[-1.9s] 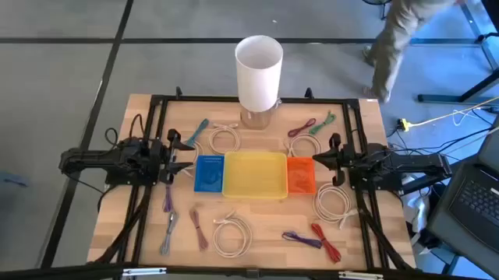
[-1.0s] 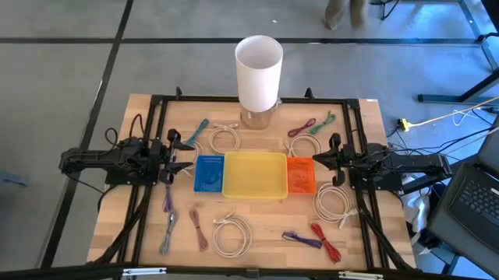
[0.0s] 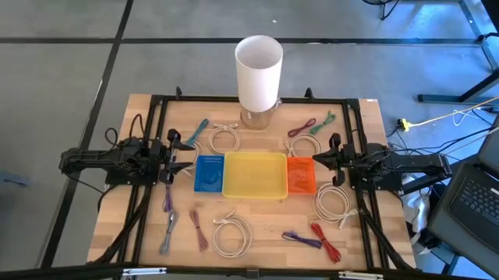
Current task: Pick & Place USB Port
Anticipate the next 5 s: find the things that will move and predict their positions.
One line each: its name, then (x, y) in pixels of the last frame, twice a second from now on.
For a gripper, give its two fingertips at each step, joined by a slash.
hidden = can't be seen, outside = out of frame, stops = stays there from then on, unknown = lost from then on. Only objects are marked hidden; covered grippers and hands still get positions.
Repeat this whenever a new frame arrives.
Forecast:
robot's left gripper: (195, 150)/(193, 163) (195, 150)/(193, 163) (195, 150)/(193, 163) (195, 150)/(193, 163) (195, 150)/(193, 163) (195, 150)/(193, 163) (195, 150)/(193, 163) (190, 144)/(188, 158) (185, 128)/(186, 140) (188, 128)/(190, 140) (188, 128)/(190, 140)
robot's right gripper: (313, 158)/(313, 157) (313, 158)/(313, 157) (313, 158)/(313, 157) (313, 158)/(313, 157) (313, 158)/(313, 157) (313, 157)/(313, 156) (327, 144)/(328, 143) (324, 146)/(324, 145) (313, 138)/(313, 137) (318, 118)/(319, 117) (325, 112)/(326, 112)

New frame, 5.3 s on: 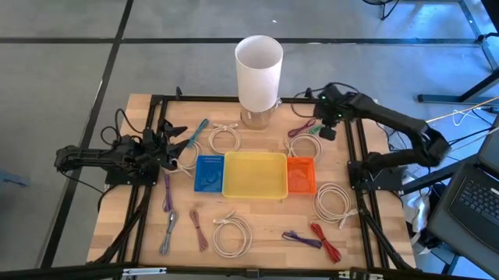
green cable: (323, 123) (323, 123) (323, 123) (323, 123) (324, 122) (327, 119) (323, 121) (305, 127) (284, 133) (266, 138) (260, 138)
maroon cable: (302, 128) (302, 128) (302, 128) (302, 128) (300, 123) (298, 116) stops
robot's left gripper: (188, 128)/(190, 140) (188, 128)/(190, 140) (188, 128)/(190, 140) (188, 128)/(190, 140) (188, 128)/(190, 140) (188, 128)/(190, 140) (189, 129)/(189, 139) (187, 126)/(188, 136) (190, 127)/(191, 136) (206, 130)/(208, 142) (241, 135)/(242, 148)
robot's right gripper: (324, 121)/(324, 120) (324, 127)/(324, 126) (322, 127)/(322, 123) (321, 128)/(321, 121) (320, 127)/(320, 125) (325, 122)/(325, 122) (317, 125)/(317, 125) (303, 131)/(303, 130) (284, 134)/(284, 133) (265, 141)/(265, 140) (261, 140)/(261, 140)

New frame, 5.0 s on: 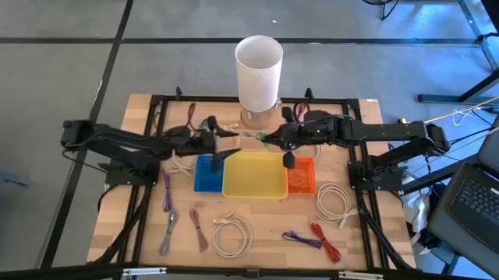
green cable: (260, 138) (259, 141) (255, 140) (254, 139) (251, 136) (232, 142) (216, 152) (211, 160) (207, 167) stops
robot's left gripper: (241, 135)/(242, 148) (258, 131)/(257, 145) (260, 137)/(258, 151) (266, 141)/(266, 146) (261, 142)/(261, 143) (230, 136)/(230, 137) (205, 148)/(204, 149) (204, 149)/(203, 149) (205, 157)/(205, 158) (206, 159)/(203, 160) (212, 156)/(205, 159)
robot's right gripper: (261, 140)/(261, 140) (259, 142)/(259, 142) (255, 142)/(255, 142) (255, 141)/(255, 141) (257, 136)/(258, 128) (282, 113)/(290, 98) (300, 115)/(309, 103) stops

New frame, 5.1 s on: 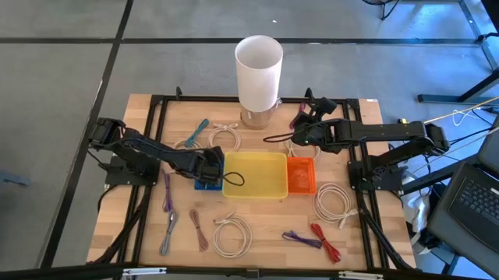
coiled white cable: (225, 138) (225, 138) (225, 138) (225, 138) (225, 138) (225, 138) (223, 136) (220, 130) (223, 141) (235, 171) (239, 169)
robot's left gripper: (210, 153)/(202, 155) (208, 138)/(204, 144) (214, 112)/(218, 118) (209, 120)/(213, 124) (215, 126)/(218, 131) (211, 130)/(215, 135) (211, 129)/(211, 130) (202, 111)/(202, 111) (220, 130)/(220, 130) (239, 153)/(239, 154) (240, 153)/(240, 153)

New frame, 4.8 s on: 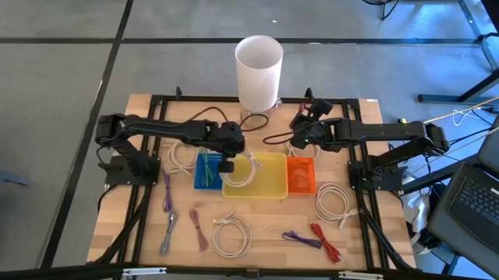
robot's left gripper: (239, 152)/(239, 152) (241, 154)/(240, 155) (243, 160)/(243, 161) (244, 161)/(244, 162) (247, 156)/(244, 163) (245, 152)/(243, 162) (211, 131)/(213, 140) (187, 116)/(193, 123) (187, 120)/(192, 125) (190, 127)/(194, 132) (193, 127)/(197, 132)

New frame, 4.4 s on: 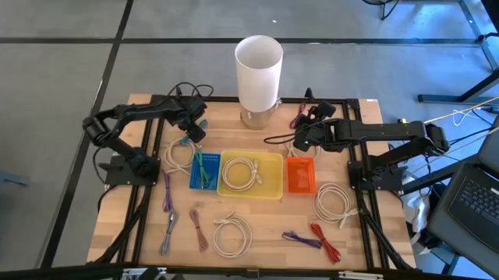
teal cable: (193, 132) (194, 132) (194, 132) (196, 133) (199, 131) (203, 122) (207, 112) (222, 120) (237, 129) (252, 135) (264, 131)
robot's left gripper: (188, 126)/(193, 131) (192, 129)/(196, 134) (188, 127)/(193, 131) (189, 132)/(196, 134) (195, 135)/(201, 136) (200, 124)/(200, 124) (211, 106)/(212, 106) (219, 121)/(219, 122) (228, 131)/(228, 132) (257, 132)/(256, 133) (265, 137)/(265, 138)
robot's right gripper: (300, 124)/(308, 111) (300, 124)/(308, 111) (300, 124)/(308, 111) (300, 124)/(308, 111) (300, 124)/(308, 111) (300, 124)/(308, 111) (300, 124)/(308, 111) (284, 129)/(292, 115) (260, 146)/(262, 130) (260, 146)/(261, 130) (261, 142)/(261, 136)

